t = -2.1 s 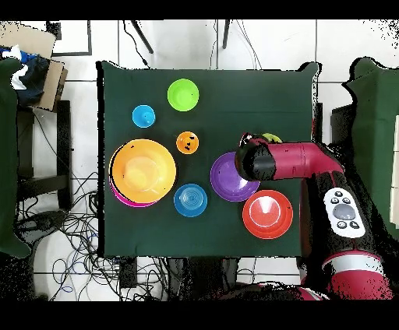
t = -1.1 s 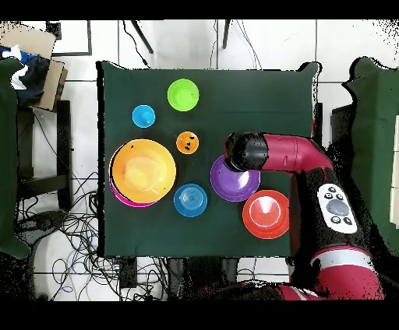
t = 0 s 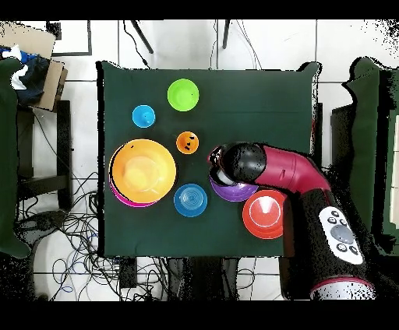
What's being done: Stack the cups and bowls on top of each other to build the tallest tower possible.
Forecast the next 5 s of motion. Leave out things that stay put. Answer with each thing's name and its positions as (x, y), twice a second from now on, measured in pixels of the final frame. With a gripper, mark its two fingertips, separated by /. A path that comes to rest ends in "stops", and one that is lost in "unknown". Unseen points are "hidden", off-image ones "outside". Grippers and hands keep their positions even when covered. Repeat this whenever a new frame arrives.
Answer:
yellow cup: hidden hidden (208, 177) (201, 180) (194, 182) (185, 184) (166, 184) (158, 185) (155, 186) (153, 185) (150, 177)
gripper: (225, 162)/(225, 162) (216, 166)/(216, 166) (197, 169)/(197, 169) (187, 172)/(187, 172) (185, 173)/(185, 173) (171, 176)/(171, 176) (153, 176)/(153, 176) (146, 177)/(146, 177) (147, 179)/(147, 179) (145, 179)/(145, 179) (143, 173)/(143, 173)

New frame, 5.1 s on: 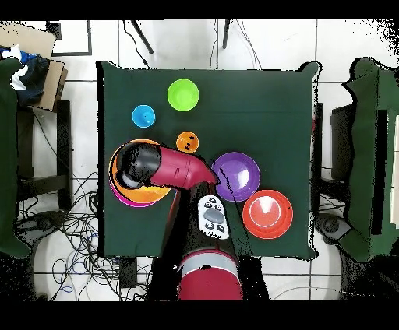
gripper: (142, 171)/(142, 171) (143, 166)/(143, 166) (139, 163)/(139, 163) (139, 163)/(139, 163) (139, 162)/(139, 162) (141, 161)/(141, 161) (141, 161)/(141, 161) (142, 158)/(142, 158) (143, 157)/(143, 157) (147, 156)/(147, 156) (148, 155)/(148, 155)

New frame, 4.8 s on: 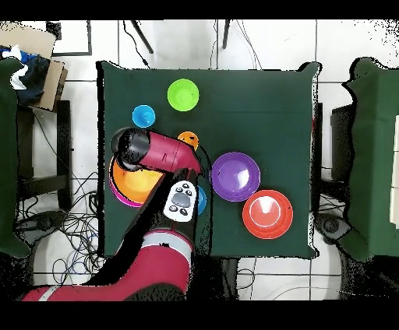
gripper: (148, 155)/(148, 155) (149, 155)/(149, 155) (149, 155)/(149, 155) (149, 154)/(149, 154) (149, 154)/(149, 154) (147, 150)/(156, 158) (151, 149)/(160, 158) (151, 149)/(160, 158) (151, 149)/(160, 157) (149, 149)/(158, 158) (146, 146)/(155, 156)

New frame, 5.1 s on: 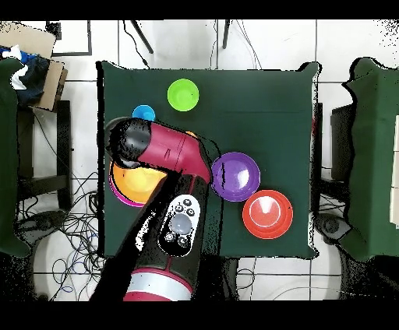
gripper: (146, 146)/(155, 155) (140, 145)/(150, 154) (133, 147)/(144, 157) (126, 150)/(137, 159) (128, 149)/(139, 158) (133, 148)/(144, 158) (139, 151)/(149, 161) (141, 150)/(151, 160) (142, 149)/(152, 158) (140, 143)/(150, 153) (139, 141)/(150, 151)

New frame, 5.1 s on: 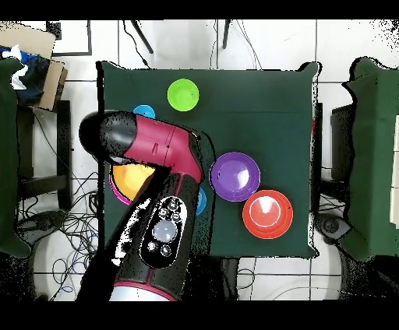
gripper: (139, 141)/(149, 150) (139, 138)/(149, 148) (154, 130)/(164, 140) (166, 124)/(176, 133) (170, 124)/(179, 133) (172, 122)/(181, 131) (175, 119)/(184, 128) (180, 118)/(189, 127) (182, 120)/(190, 129) stops

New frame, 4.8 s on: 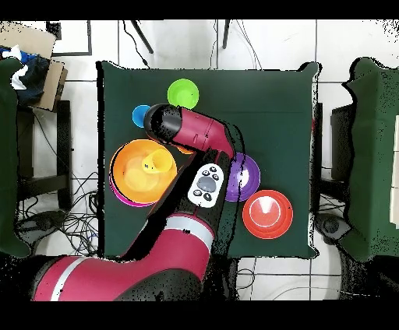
gripper: (182, 120)/(191, 129) (186, 118)/(194, 126) (189, 121)/(197, 130) (188, 119)/(196, 128) (185, 107)/(193, 116) (185, 104)/(194, 113) (183, 105)/(192, 114) (174, 113)/(183, 121) (174, 116)/(183, 125) (178, 118)/(187, 127) (181, 121)/(190, 130)

